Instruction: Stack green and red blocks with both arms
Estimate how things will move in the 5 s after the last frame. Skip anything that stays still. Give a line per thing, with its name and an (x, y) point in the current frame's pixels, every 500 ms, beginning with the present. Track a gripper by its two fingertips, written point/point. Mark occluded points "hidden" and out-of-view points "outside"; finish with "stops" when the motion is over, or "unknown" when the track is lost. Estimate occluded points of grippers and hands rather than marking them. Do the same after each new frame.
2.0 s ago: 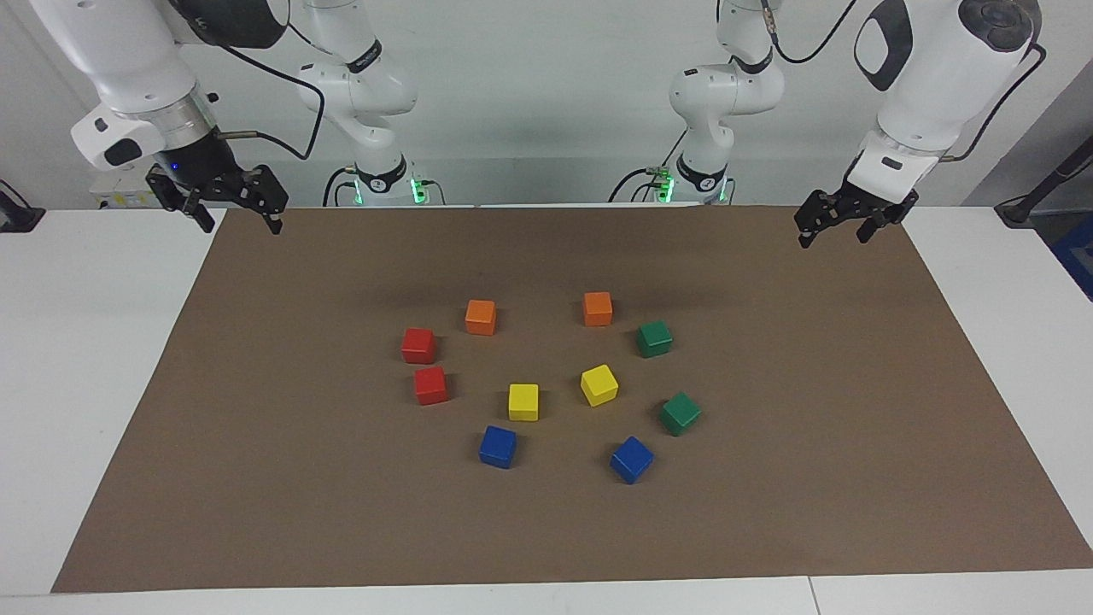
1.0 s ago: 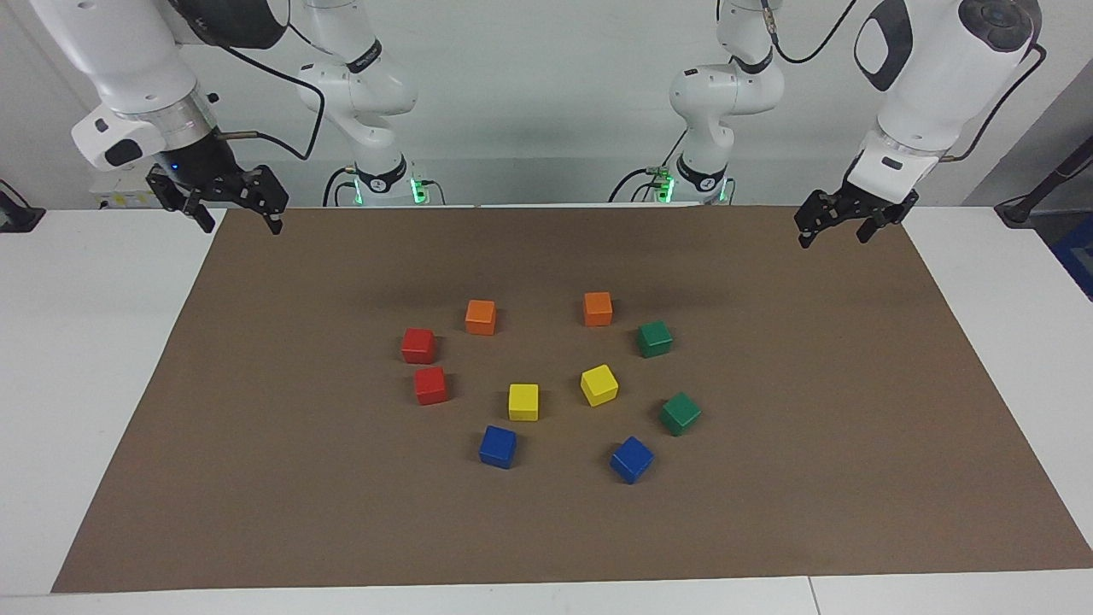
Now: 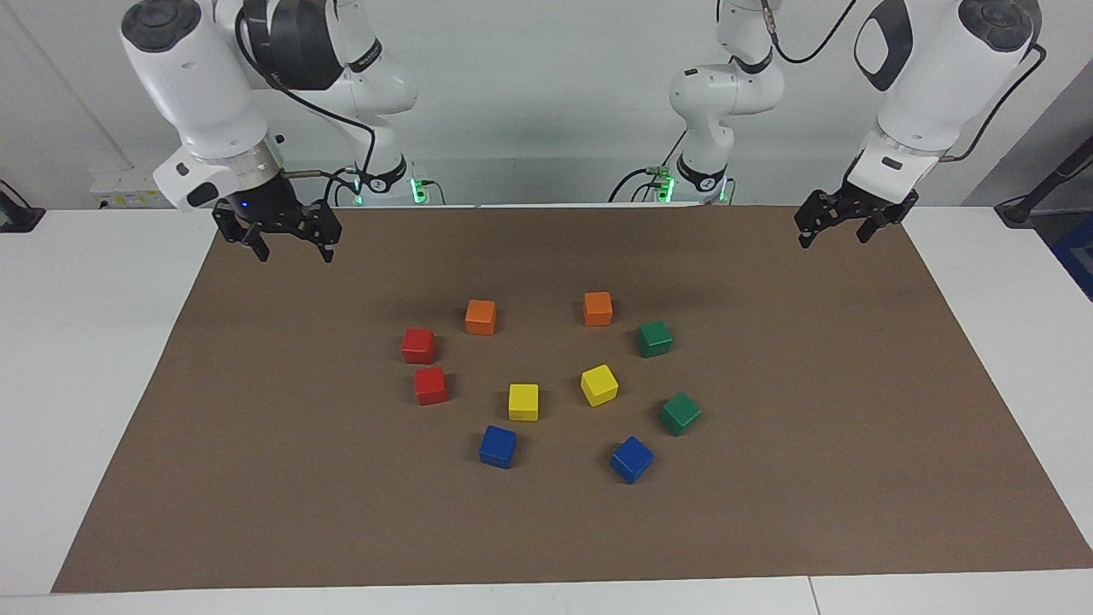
green block: (654, 338) (654, 338) (654, 338) (654, 338) (654, 338) (654, 338) (654, 338) (654, 338) (663, 333) (743, 337) (813, 350)
robot's left gripper: (808, 243)/(861, 237) (807, 242)/(861, 237) (770, 261)/(821, 252) (678, 331)/(724, 318) (652, 333)/(695, 321) (632, 333)/(672, 320) (632, 336)/(672, 323) (630, 342)/(669, 329) (639, 336)/(662, 329) (728, 330)/(753, 324) (798, 344)/(824, 341)
robot's right gripper: (266, 257)/(326, 258) (327, 295)/(383, 292) (349, 309)/(402, 305) (360, 331)/(411, 329) (377, 346)/(426, 345) (383, 351)/(432, 350) (385, 347)/(432, 348) (395, 340)/(441, 341) (397, 343)/(442, 343) (397, 343)/(439, 344) (403, 347)/(430, 347)

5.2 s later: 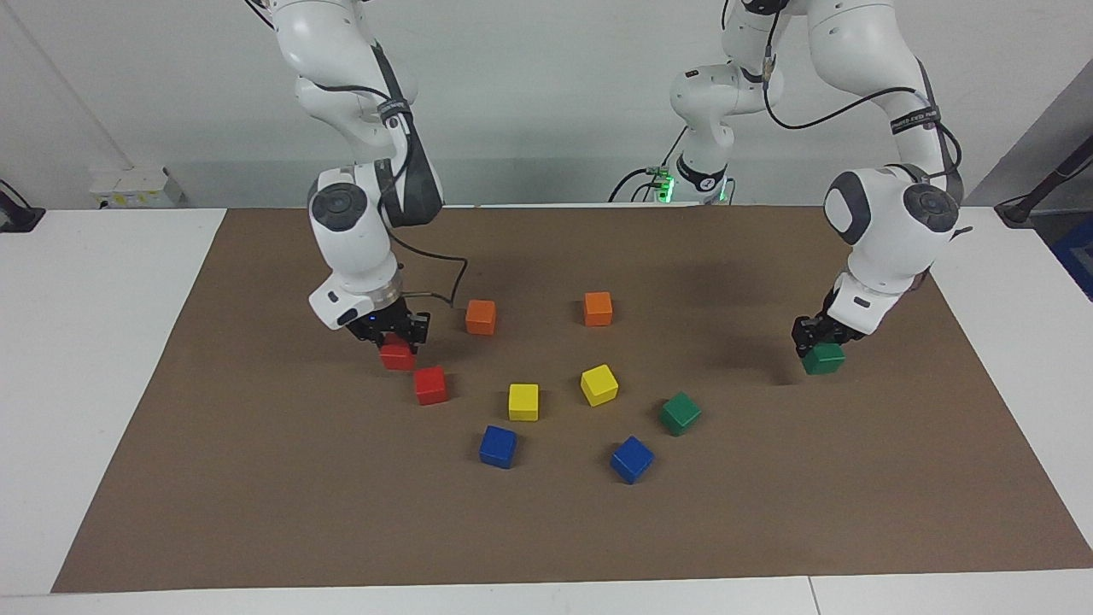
red block: (398, 352) (275, 373) (281, 381) (297, 374) stops
green block: (821, 357) (804, 366) (803, 366) stops
robot's left gripper: (803, 354)/(829, 350) (786, 362)/(811, 359) (785, 363)/(809, 359) (775, 363)/(810, 358) (785, 362)/(829, 357) (737, 366)/(778, 350) (670, 405)/(708, 381) (675, 422)/(712, 397) (670, 425)/(707, 402) (662, 425)/(699, 403) (664, 424)/(698, 404)
robot's right gripper: (381, 351)/(409, 352) (263, 370)/(293, 369) (268, 378)/(298, 377) (284, 371)/(312, 370) (285, 371)/(313, 369) (287, 371)/(315, 369) (287, 371)/(317, 370) (268, 373)/(317, 371) (278, 376)/(337, 369) (361, 399)/(420, 390) (383, 402)/(438, 394)

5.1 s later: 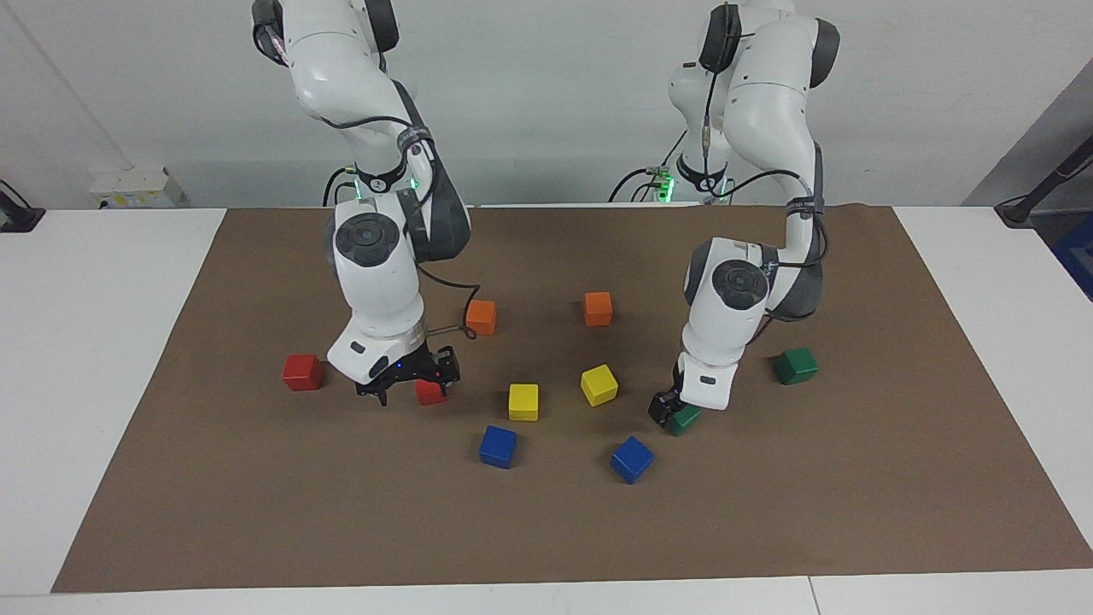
red block: (430, 386) (430, 386) (430, 386) (430, 386) (431, 386) (427, 389) (346, 383) (287, 365) (280, 352) stops
green block: (681, 413) (683, 410) (743, 381) (805, 363) (825, 360) stops
robot's left gripper: (664, 424)/(698, 404) (671, 419)/(692, 406) (711, 388)/(735, 375) (801, 361)/(830, 355) stops
robot's right gripper: (386, 402)/(441, 394) (404, 388)/(455, 383) (405, 386)/(454, 381) (407, 389)/(455, 383) (411, 390)/(452, 385) (416, 394)/(444, 392) (337, 393)/(370, 393) (261, 365)/(294, 365) stops

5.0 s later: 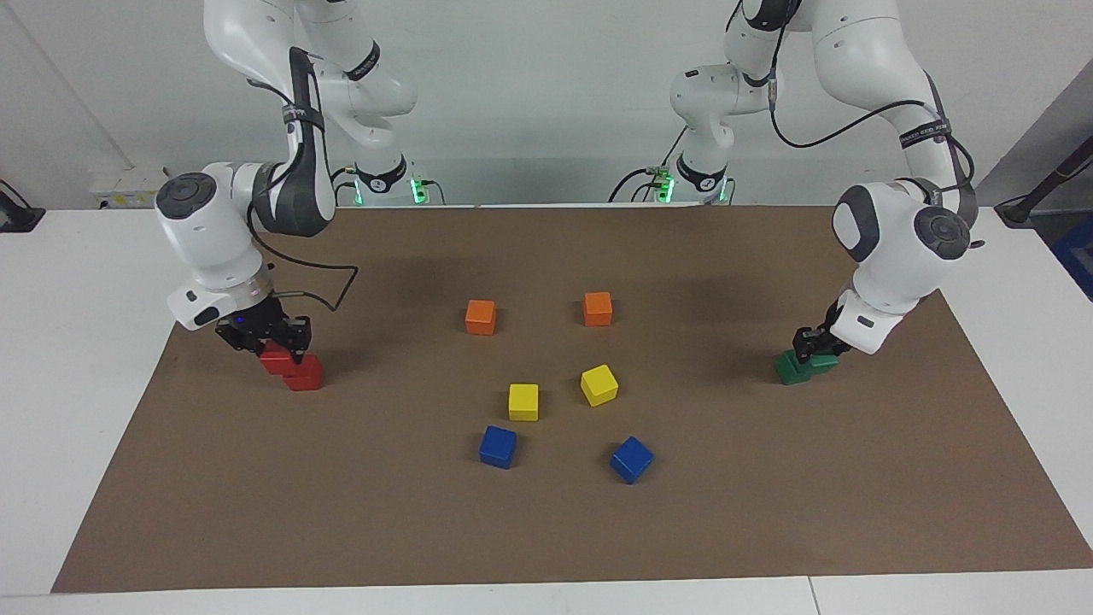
robot's left gripper: (804, 359)/(829, 356) (803, 359)/(828, 355) (796, 357)/(835, 352) (797, 355)/(842, 349) (810, 323)/(858, 317) (818, 273)/(868, 266) (801, 271)/(852, 266) (798, 270)/(850, 266) (797, 269)/(849, 265) (801, 268)/(853, 264) (804, 262)/(858, 258)

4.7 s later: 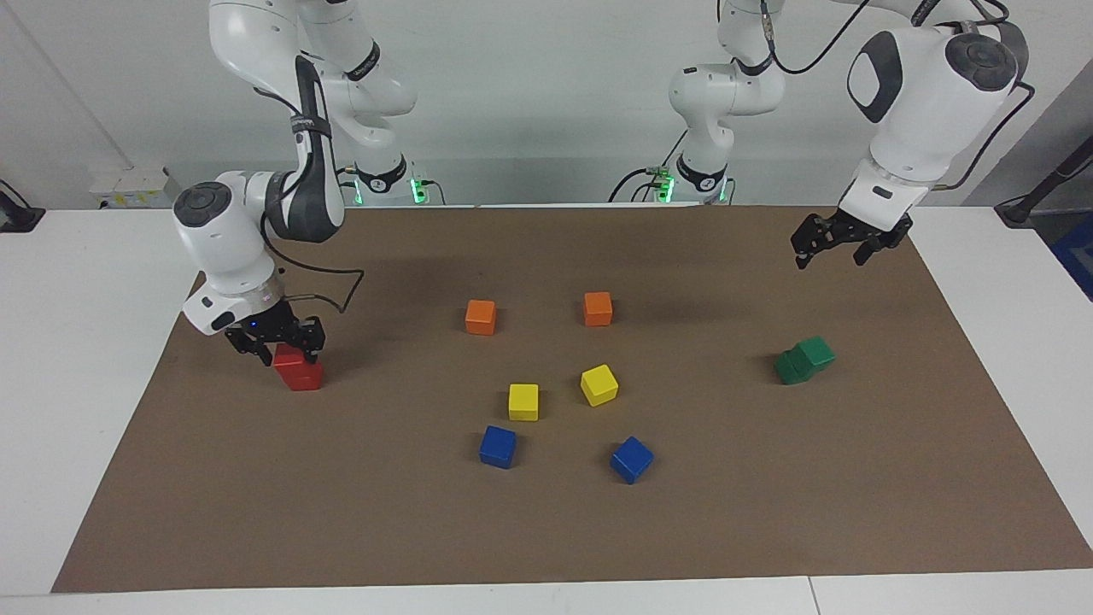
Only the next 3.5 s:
robot's right gripper: (270, 363)/(312, 361) (268, 363)/(310, 362) (254, 369)/(309, 366) (215, 317)/(280, 314) (210, 239)/(276, 237) (211, 237)/(275, 235) (214, 232)/(277, 230) (217, 226)/(279, 224)

